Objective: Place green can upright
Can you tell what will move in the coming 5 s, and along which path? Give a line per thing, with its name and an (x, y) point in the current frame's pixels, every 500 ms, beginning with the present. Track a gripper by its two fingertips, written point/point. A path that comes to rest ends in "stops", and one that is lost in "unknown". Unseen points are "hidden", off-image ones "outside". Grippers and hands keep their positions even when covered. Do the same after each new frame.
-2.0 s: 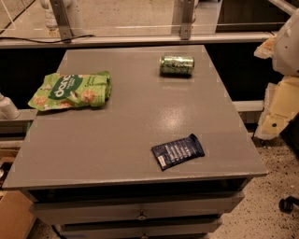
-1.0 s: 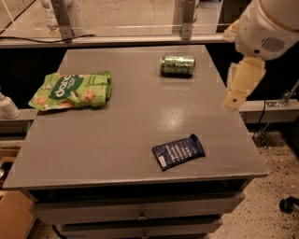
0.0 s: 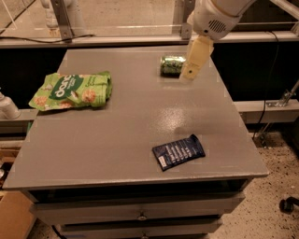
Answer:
green can: (177, 65) (177, 65) (177, 65) (177, 65) (177, 65) (177, 65) (176, 65) (174, 63) (171, 54) (167, 47) (164, 46)
robot gripper: (185, 83)/(188, 21) (179, 73)/(184, 20) (173, 67)/(181, 22) (170, 70)/(180, 33) (170, 75)/(179, 43) (173, 78)/(179, 52) (176, 77)/(178, 60) (174, 75)/(177, 57) (171, 66)/(174, 49) (165, 61)/(169, 43) (162, 59)/(165, 41)

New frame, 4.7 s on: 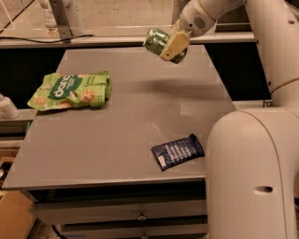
green can: (165, 45) (164, 46) (162, 46) (166, 49) (168, 52) (168, 53) (165, 57) (160, 63) (157, 67) (158, 67) (160, 68)
robot gripper: (164, 59)/(167, 41) (161, 59)/(164, 41) (158, 58)/(161, 41) (160, 60)/(162, 43) (162, 61)/(163, 46) (162, 63)/(164, 48) (159, 67)/(161, 52) (155, 74)/(158, 57) (152, 78)/(156, 61) (152, 78)/(156, 62) (155, 85)/(161, 61)

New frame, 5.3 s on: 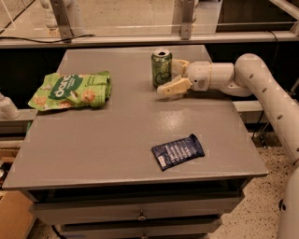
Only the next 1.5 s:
robot gripper: (158, 91)/(166, 61) (177, 90)/(188, 58) (195, 88)/(209, 54) (207, 87)/(224, 52)

